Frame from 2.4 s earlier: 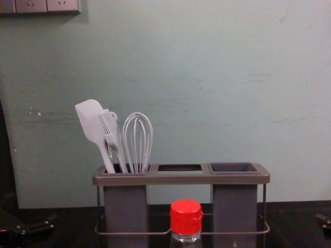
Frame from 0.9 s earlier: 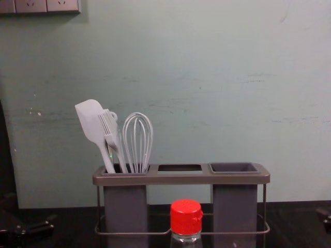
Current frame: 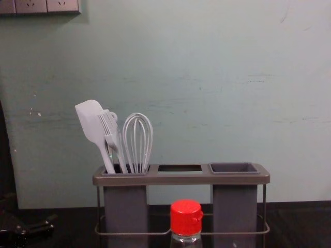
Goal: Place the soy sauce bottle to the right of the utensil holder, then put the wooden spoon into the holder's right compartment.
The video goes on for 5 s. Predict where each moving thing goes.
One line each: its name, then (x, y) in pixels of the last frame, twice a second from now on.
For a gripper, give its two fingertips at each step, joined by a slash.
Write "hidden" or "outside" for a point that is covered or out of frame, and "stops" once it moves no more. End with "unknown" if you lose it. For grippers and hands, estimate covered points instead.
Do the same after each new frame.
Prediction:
soy sauce bottle with red cap: (186, 230) (186, 230) (186, 230) (186, 230) (186, 230) (186, 230) (188, 229) (192, 223) (237, 209) (304, 209) (328, 209)
robot's right gripper: outside (330, 204)/outside (255, 241)/(266, 205) outside/(216, 213) (170, 241)/(193, 205) (165, 239)/(189, 204) (169, 231)/(184, 210) (174, 224)/(183, 211) (211, 171)/(219, 159) (314, 176)/(320, 165) (325, 169)/outside

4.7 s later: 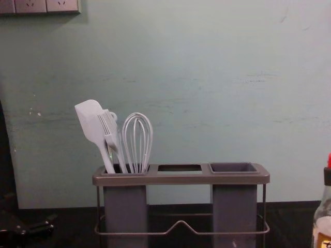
soy sauce bottle with red cap: (329, 213) (320, 210) (303, 212) (295, 213) (292, 213) stops
robot's right gripper: (328, 177)/outside (315, 171)/(323, 164) (291, 176)/(299, 169) (284, 174)/(292, 168) (280, 175)/(289, 169) (282, 176)/(291, 170) (282, 178)/(292, 171) (277, 181)/(297, 167) (277, 181)/(299, 165) (296, 146)/(321, 129) (293, 133)/(320, 108)

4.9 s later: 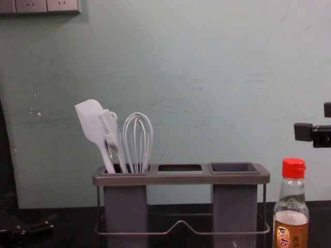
robot's right gripper: (297, 133)/(326, 110) (263, 161)/(288, 131) outside/(265, 241) outside outside outside outside outside outside outside outside

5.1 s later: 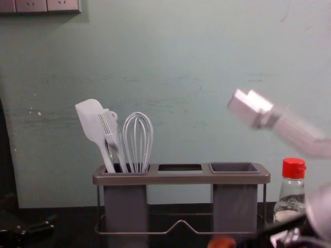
wooden spoon: (222, 245) (246, 212) (253, 143) (243, 89) (224, 75) (215, 94) (219, 123) (225, 153) (225, 168) (224, 175) (223, 178)
robot's right gripper: outside (200, 169)/(227, 154) (223, 84)/(241, 73) (215, 22)/(235, 20) (193, 22)/(216, 17) (185, 48)/(207, 41) (187, 76)/(209, 68) (197, 110)/(217, 101) (204, 128)/(224, 117) (203, 128)/(225, 117) (202, 129)/(226, 116)

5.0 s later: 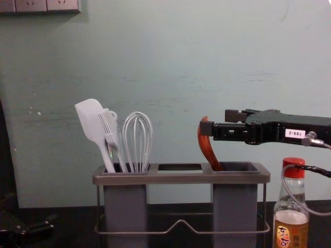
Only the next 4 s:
robot's right gripper: (202, 129)/(226, 116) (205, 109)/(231, 96) (242, 79)/(277, 73) (298, 124)/outside (330, 180)/outside (316, 219)/outside (311, 228)/outside stops

